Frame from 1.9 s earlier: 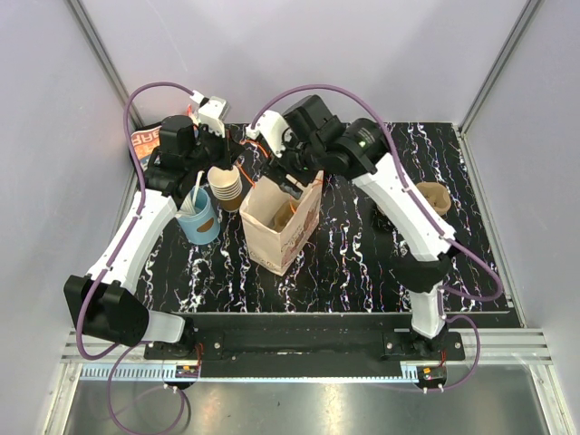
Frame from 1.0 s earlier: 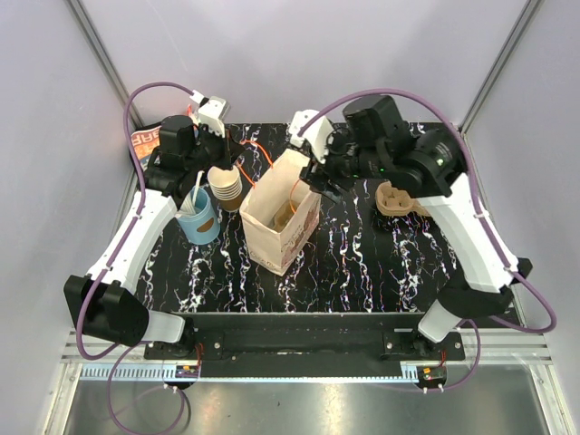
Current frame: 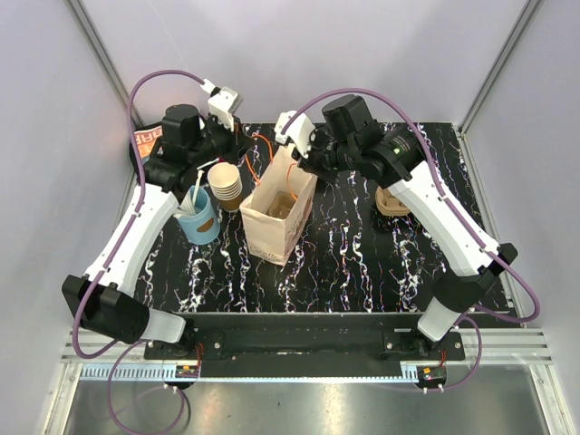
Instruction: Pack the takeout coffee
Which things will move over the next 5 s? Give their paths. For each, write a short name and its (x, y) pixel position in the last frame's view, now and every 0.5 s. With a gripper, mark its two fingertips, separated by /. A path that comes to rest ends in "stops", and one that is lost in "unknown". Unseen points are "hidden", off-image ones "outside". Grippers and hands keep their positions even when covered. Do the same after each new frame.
paper bag with orange handles: (279, 207) (292, 197) (290, 188) (300, 172) (335, 156) (369, 137) (410, 121) (441, 107) (425, 113) stops
brown pulp cup carrier: (280, 211) (293, 203) (289, 195) (300, 179) hidden hidden hidden hidden hidden hidden hidden
robot's left gripper: (255, 141)/(255, 141) (255, 124)/(255, 124) (265, 134)/(265, 134) (279, 115)/(280, 115) (282, 103)/(296, 115) (273, 98)/(296, 117) (248, 90)/(274, 109) (238, 93)/(264, 111) (237, 94)/(263, 111) (238, 100)/(265, 118) (230, 120)/(258, 140)
robot's right gripper: (305, 168)/(305, 167) (308, 144)/(308, 144) (315, 156)/(315, 156) (334, 123)/(334, 123) (368, 87)/(368, 87) (418, 63)/(418, 63) (457, 39)/(457, 39) (471, 42)/(471, 42) (448, 68)/(448, 68) (427, 92)/(453, 80) (423, 73)/(462, 57)

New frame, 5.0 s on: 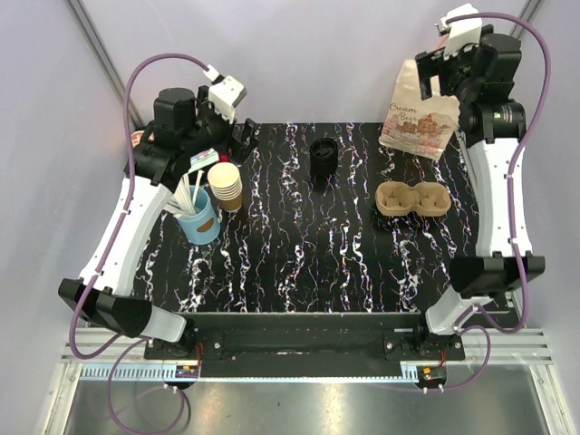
brown paper cup: (224, 180) (224, 180) (224, 180) (224, 180) (224, 180) (224, 180) (223, 178) (223, 176) (224, 169) (225, 155) hidden
robot's left gripper: (230, 120)/(258, 141) (225, 148)/(248, 172) (228, 167)/(242, 183) (231, 176)/(239, 185) (231, 179)/(236, 184) (232, 182)/(235, 185) (232, 183)/(232, 183) (232, 181)/(232, 181) (230, 173)/(230, 173) (229, 160)/(229, 160) (254, 150)/(254, 150)
robot's right gripper: (423, 73)/(462, 57) (366, 157)/(391, 137) (357, 189)/(378, 171) (356, 190)/(376, 172) (356, 190)/(375, 173) (355, 191)/(374, 173) (355, 191)/(374, 173) (354, 191)/(374, 173) (353, 191)/(373, 174) (352, 192)/(371, 174) (351, 180)/(373, 165)

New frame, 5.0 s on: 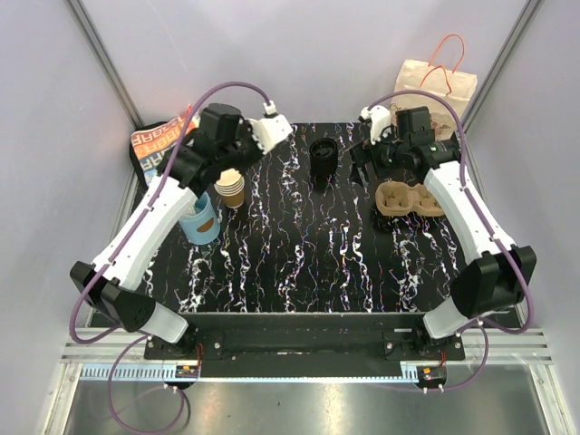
brown paper cup: hidden hidden (310, 218) (316, 231) (317, 234) stops
robot's left gripper: (257, 151)/(257, 151) (296, 194)/(296, 194) (310, 227)/(310, 227) (318, 240)/(318, 240) (320, 242)/(320, 242) (319, 238)/(321, 250) (312, 213)/(319, 244) (270, 166)/(289, 192) (263, 162)/(283, 188) stops
robot's right gripper: (351, 178)/(373, 164) (346, 143)/(371, 136) (342, 137)/(364, 132) (336, 145)/(356, 142) (332, 148)/(352, 145) (332, 148)/(352, 145) (332, 147)/(351, 145) (331, 147)/(349, 146) (331, 149)/(345, 148) (331, 150)/(338, 149) (333, 149)/(336, 149)

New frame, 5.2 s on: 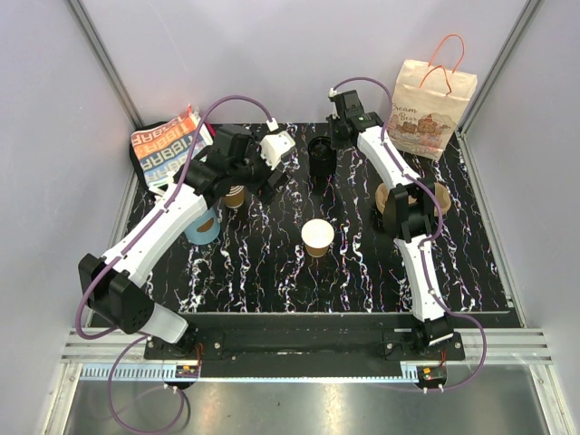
black cup lid: (322, 148) (321, 145) (320, 148) (319, 165) (317, 190) (313, 202) (311, 210) (312, 211) (314, 212) stops
robot's left gripper: (263, 166)/(282, 191) (263, 165)/(282, 191) (263, 155)/(275, 186) (281, 161)/(285, 196) (296, 183)/(288, 219) (300, 180)/(291, 218) (306, 190)/(294, 226) (309, 196)/(300, 221) (309, 200)/(305, 212) (309, 202)/(306, 210) (308, 212)/(305, 220)
robot's right gripper: (334, 147)/(335, 147) (334, 144)/(335, 144) (333, 140)/(333, 140) (329, 176)/(330, 176) (317, 181)/(317, 181) (311, 199)/(311, 199) (306, 201)/(306, 201) (307, 201)/(307, 201) (307, 204)/(307, 203) (307, 204)/(307, 204) (314, 193)/(313, 186)

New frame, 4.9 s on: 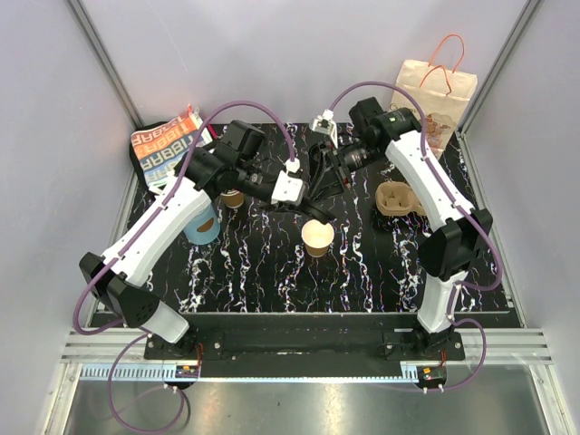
black cup lid: (316, 211) (311, 228) (315, 219) (317, 211) (318, 202) (318, 199) (317, 199) (318, 200) (321, 206) (322, 215) (320, 224)
robot's left gripper: (308, 205)/(306, 213) (301, 227)/(299, 234) (302, 222)/(303, 228) (306, 211)/(308, 213) (311, 211)/(312, 212) (309, 206)/(311, 206) (309, 208)/(311, 208) (309, 208)/(312, 209) (282, 185)/(292, 190) (262, 167)/(277, 186) (254, 164)/(272, 186)
robot's right gripper: (310, 200)/(308, 195) (340, 178)/(348, 171) (355, 177)/(369, 162) (346, 196)/(355, 184) (329, 193)/(336, 186) (330, 194)/(336, 188) (327, 194)/(331, 190) (329, 190)/(329, 190) (333, 196)/(333, 196) (334, 214)/(334, 214) (329, 218)/(329, 218)

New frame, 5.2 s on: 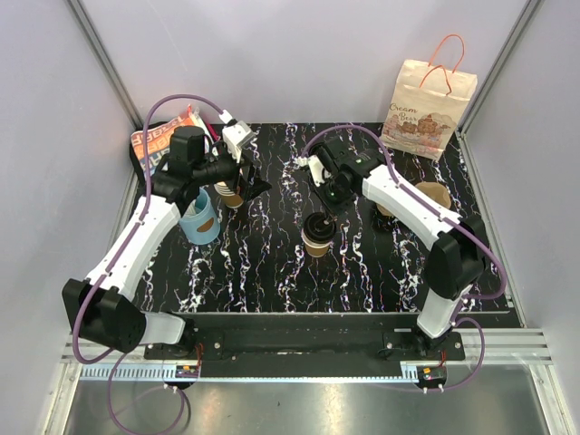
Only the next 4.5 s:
robot's left gripper: (253, 163)/(272, 185) (253, 164)/(272, 186) (253, 164)/(272, 185) (254, 164)/(272, 185) (254, 164)/(272, 185) (254, 164)/(272, 185) (256, 165)/(274, 186) (284, 185)/(298, 207) (302, 208)/(312, 221) (305, 215)/(315, 224)
robot's right gripper: (330, 219)/(330, 219) (330, 221)/(330, 221) (327, 224)/(327, 224) (328, 223)/(328, 223) (327, 223)/(327, 223) (325, 225)/(327, 223) (315, 221)/(330, 208) (332, 217)/(353, 205) (336, 238)/(354, 228) (336, 239)/(352, 229)

